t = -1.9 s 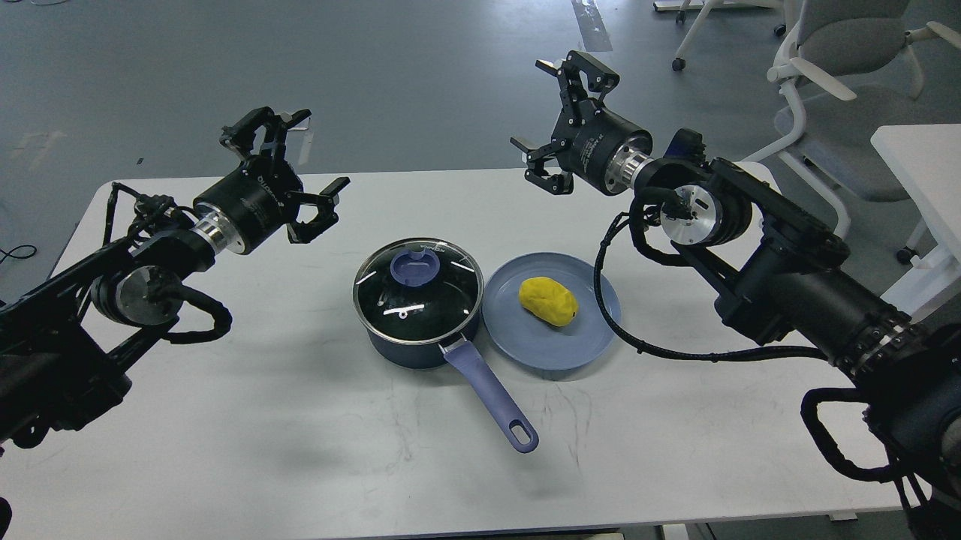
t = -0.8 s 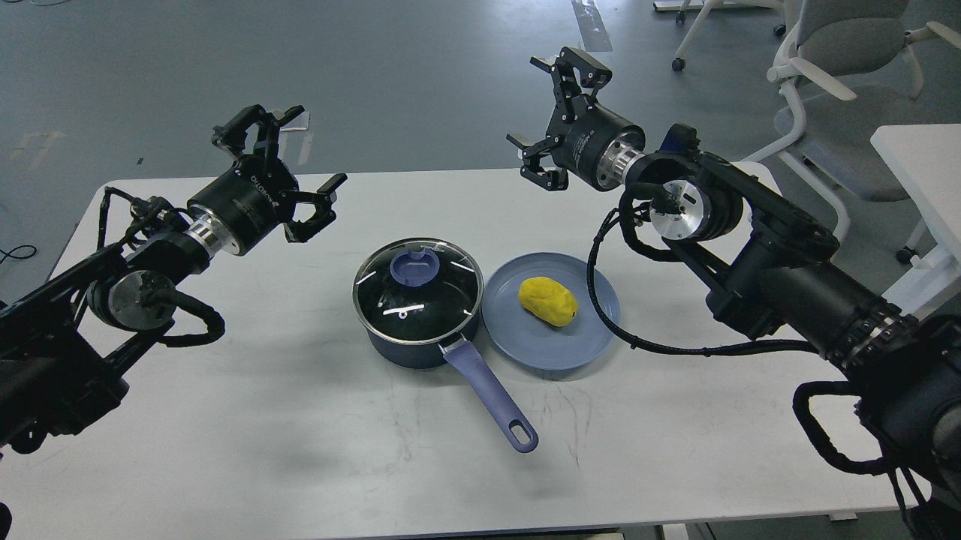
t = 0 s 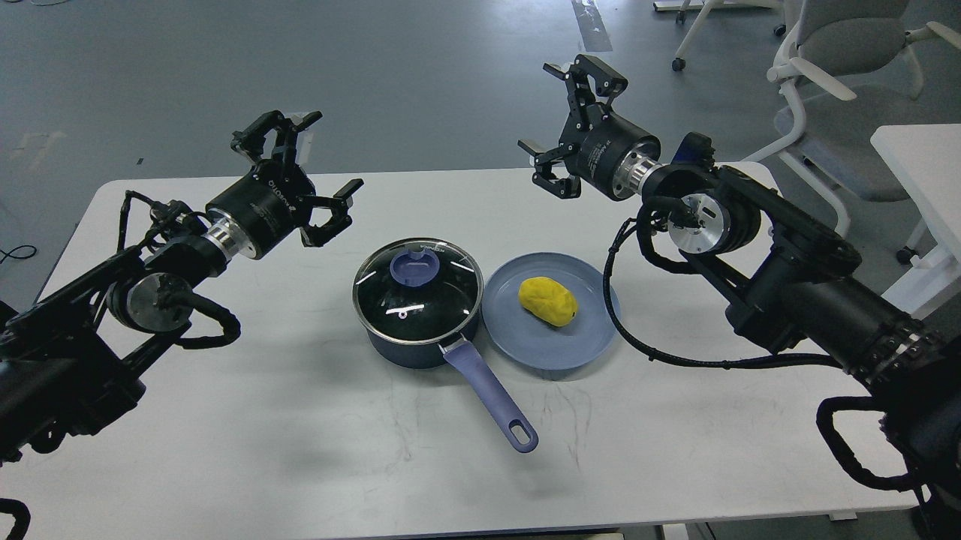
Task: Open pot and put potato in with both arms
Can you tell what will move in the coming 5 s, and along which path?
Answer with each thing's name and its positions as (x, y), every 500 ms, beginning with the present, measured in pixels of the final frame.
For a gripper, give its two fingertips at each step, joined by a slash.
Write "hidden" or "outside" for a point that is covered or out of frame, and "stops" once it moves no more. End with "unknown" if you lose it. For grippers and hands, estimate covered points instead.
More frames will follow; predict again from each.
robot's left gripper: (307, 115)/(349, 175) (310, 117)/(349, 177) (292, 55)/(327, 121) (393, 80)/(366, 103) (475, 202)/(435, 172) (471, 270)/(436, 225) (451, 260)/(415, 215) (442, 267)/(406, 224) (438, 273)/(402, 231) (442, 283)/(407, 240) (443, 285)/(409, 243)
robot's right gripper: (550, 69)/(524, 138) (550, 69)/(525, 138) (592, 71)/(564, 138) (614, 21)/(583, 93) (653, 46)/(621, 114) (654, 54)/(622, 122) (649, 50)/(617, 118) (648, 52)/(617, 120) (647, 57)/(616, 124) (653, 61)/(622, 128) (653, 64)/(623, 130)

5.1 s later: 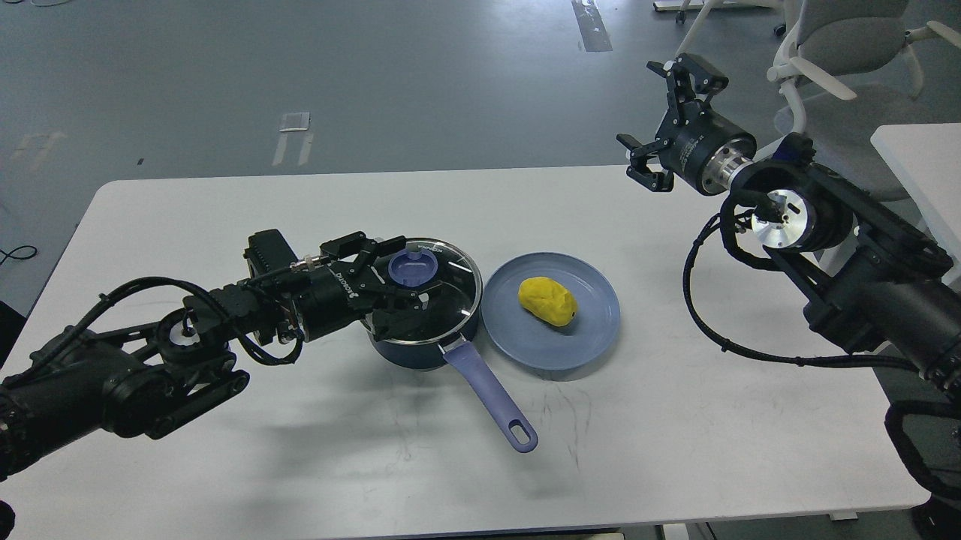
glass lid with blue knob: (417, 287) (417, 287) (423, 283) (423, 263) (351, 222) (265, 255) (243, 306) (252, 319) (256, 325) stops
robot's left gripper: (443, 283)/(411, 244) (438, 276)/(422, 255) (442, 269)/(426, 248) (435, 240)/(430, 234) (374, 183)/(374, 183) (250, 227)/(250, 227) (263, 290)/(263, 290) (271, 307)/(243, 289) (270, 290)/(222, 273) (241, 158)/(193, 161) outside/(236, 57)
robot's right gripper: (654, 66)/(623, 132) (654, 76)/(624, 141) (654, 75)/(624, 140) (655, 72)/(625, 137) (653, 70)/(623, 136) (661, 68)/(630, 133) (660, 77)/(632, 142) (660, 80)/(632, 145) (658, 88)/(632, 152) (657, 80)/(630, 145) (651, 71)/(627, 137)

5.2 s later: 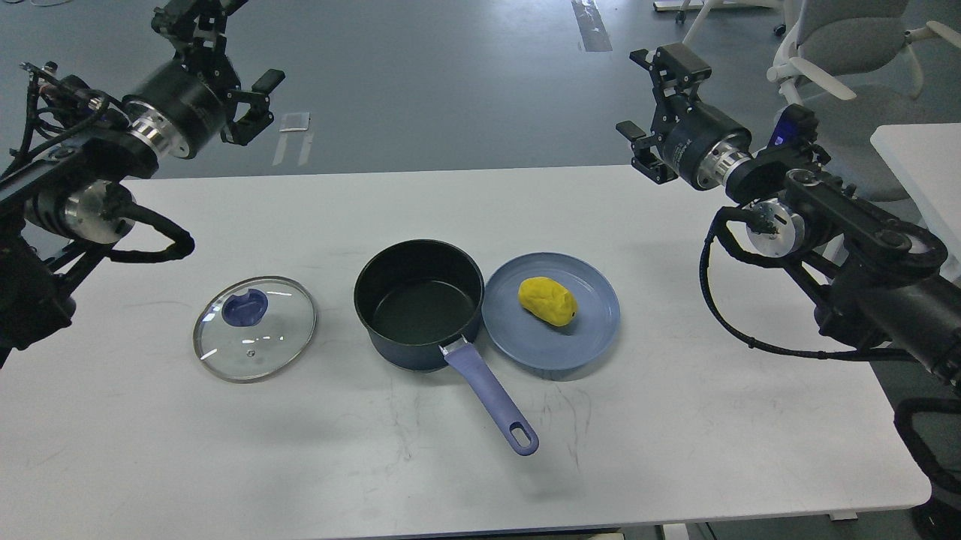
yellow potato: (548, 300) (548, 300) (548, 300) (548, 300) (546, 299) (545, 298) (546, 295) (539, 245) (518, 186) (471, 181) (427, 238)
robot's left gripper: outside/(270, 64) (253, 32)/(292, 102) (256, 47)/(293, 115) (256, 50)/(292, 117) (250, 52)/(287, 119) (242, 53)/(279, 120) (245, 59)/(282, 125) (244, 60)/(281, 126) (247, 64)/(283, 130) (251, 62)/(286, 128) (242, 58)/(279, 125)
robot's right gripper: (630, 54)/(620, 119) (552, 210)/(593, 192) (552, 295)/(590, 270) (544, 316)/(579, 291) (535, 324)/(570, 299) (527, 305)/(562, 280) (533, 294)/(546, 285) (518, 281)/(531, 272) (519, 171)/(533, 162) (424, 176)/(439, 165) (394, 244)/(426, 220)

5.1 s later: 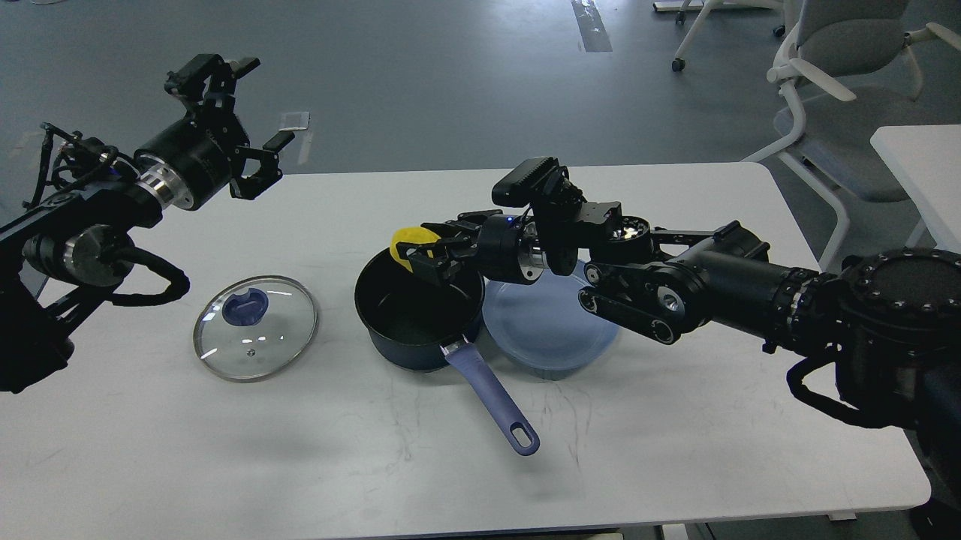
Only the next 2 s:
yellow potato: (417, 251) (416, 279) (426, 306) (431, 315) (431, 315)
robot's left gripper: (240, 57)/(277, 124) (243, 55)/(280, 124) (256, 59)/(298, 125) (280, 82)/(325, 143) (278, 106)/(322, 164)
robot's right gripper: (398, 260)/(440, 229) (382, 236)/(427, 213) (485, 2)/(496, 65) (564, 17)/(536, 87) (536, 57)/(511, 125)

